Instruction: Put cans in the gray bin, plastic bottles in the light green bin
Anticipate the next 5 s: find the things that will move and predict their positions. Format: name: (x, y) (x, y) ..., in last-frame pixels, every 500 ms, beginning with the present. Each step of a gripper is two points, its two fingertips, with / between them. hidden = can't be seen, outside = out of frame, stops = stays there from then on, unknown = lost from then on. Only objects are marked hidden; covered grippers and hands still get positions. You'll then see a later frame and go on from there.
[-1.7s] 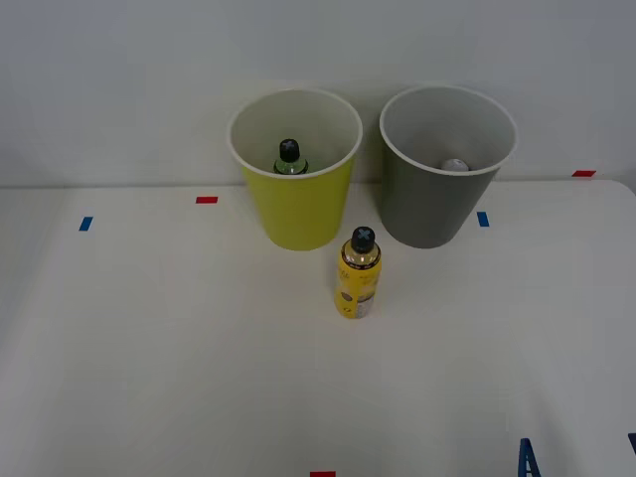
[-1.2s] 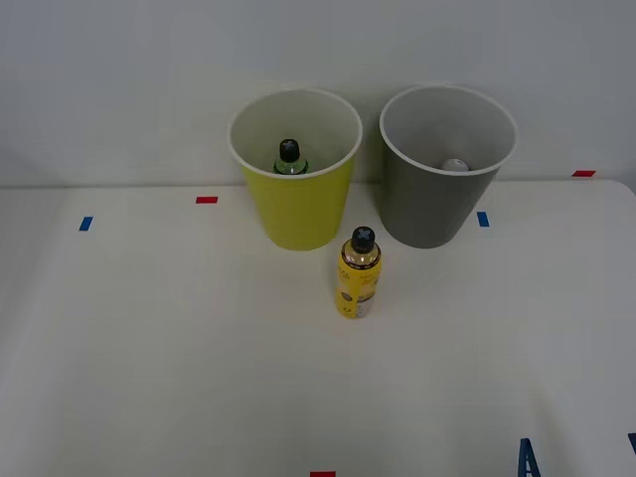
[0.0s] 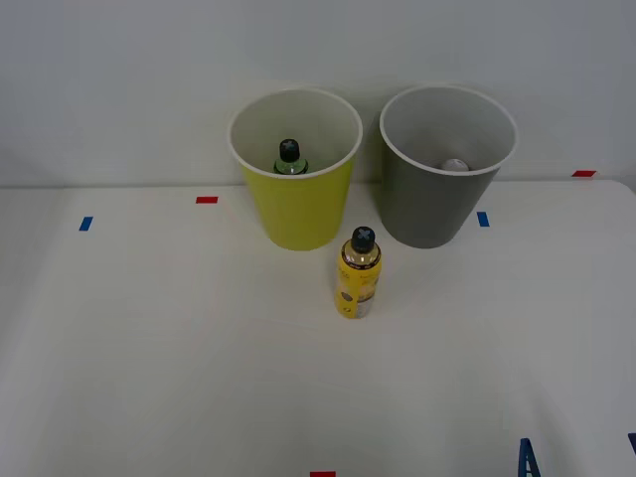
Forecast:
robot's right gripper: (530, 448)/(630, 443) (530, 448)/(630, 443) (530, 453)/(626, 450) (508, 459)/(601, 445) (441, 420)/(522, 399) (391, 365)/(461, 341) (347, 309)/(413, 287) (332, 288)/(394, 268) (328, 274)/(389, 254) (323, 266)/(384, 246) (322, 266)/(382, 245)

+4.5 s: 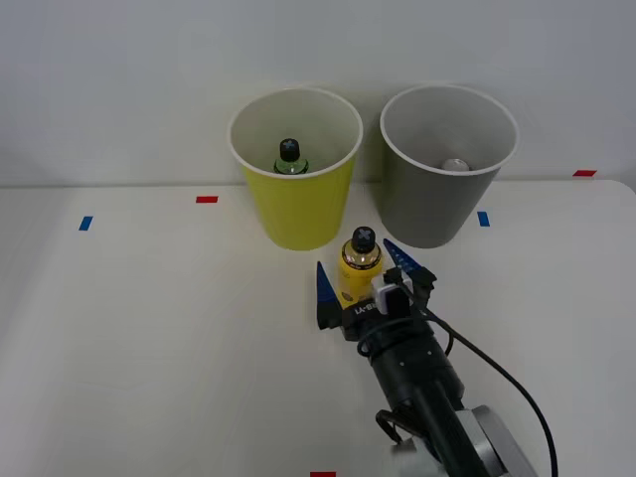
yellow-labeled plastic bottle: (358, 274) (358, 274) (362, 274) (370, 279) (387, 273) (387, 210) (363, 112) (350, 63) (334, 44) (322, 55) (310, 114)
robot's right gripper: (323, 266)/(383, 246) (322, 266)/(382, 245) (348, 257)/(364, 252) (351, 260)/(363, 256) (380, 258)/(393, 255) (375, 181)/(388, 180) (350, 83)/(365, 84) (348, 32)/(362, 33) (329, 14)/(342, 15) (317, 14)/(330, 14) (293, 9)/(349, 10)

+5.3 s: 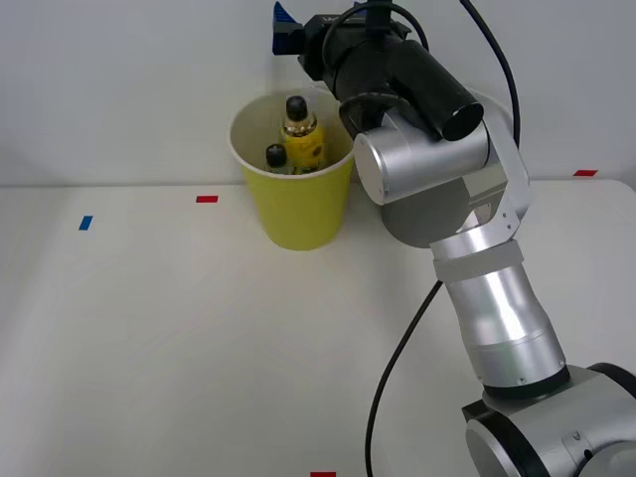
yellow-labeled plastic bottle: (304, 146) (292, 168) (287, 169) stops
robot's right gripper: (283, 9)/(354, 9) (281, 8)/(352, 9) (281, 4)/(352, 5) outside (303, 17)/(380, 4) (382, 108)/(457, 84) (439, 197)/(519, 173) (479, 289)/(561, 266) (510, 352)/(596, 335) (520, 384)/(604, 382) (520, 393)/(598, 390)

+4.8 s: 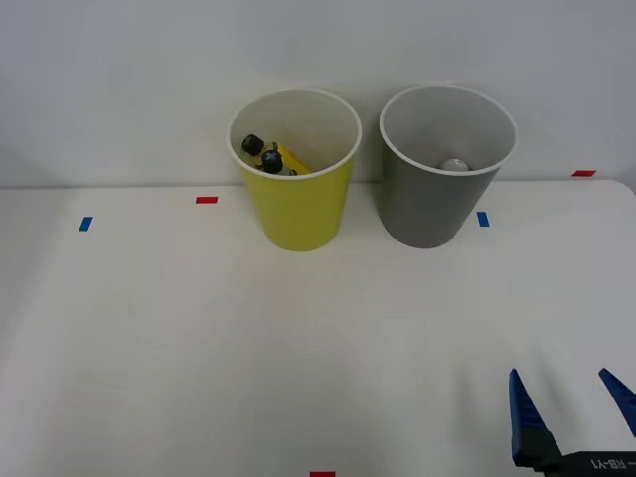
robot's right gripper: (519, 378)/(601, 379) (526, 400)/(615, 394) (523, 416)/(610, 409) (540, 418)/(627, 416) (552, 428)/outside (553, 409)/outside (547, 408)/outside (553, 406)/outside (557, 408)/outside (566, 420)/outside (581, 429)/outside

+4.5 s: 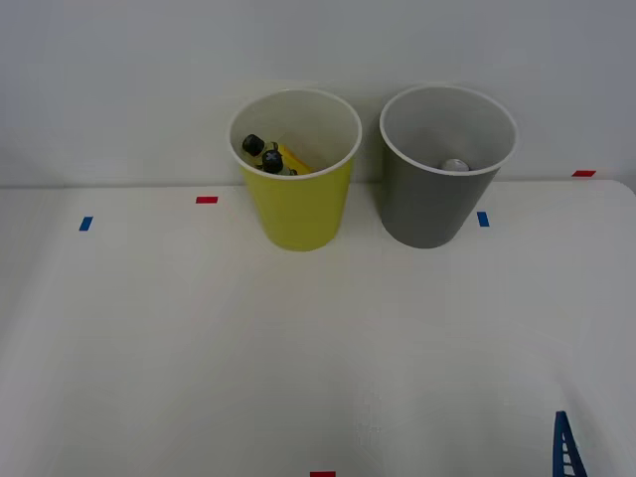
robot's right gripper: (568, 422)/outside (582, 430)/outside (589, 433)/outside (585, 436)/outside stops

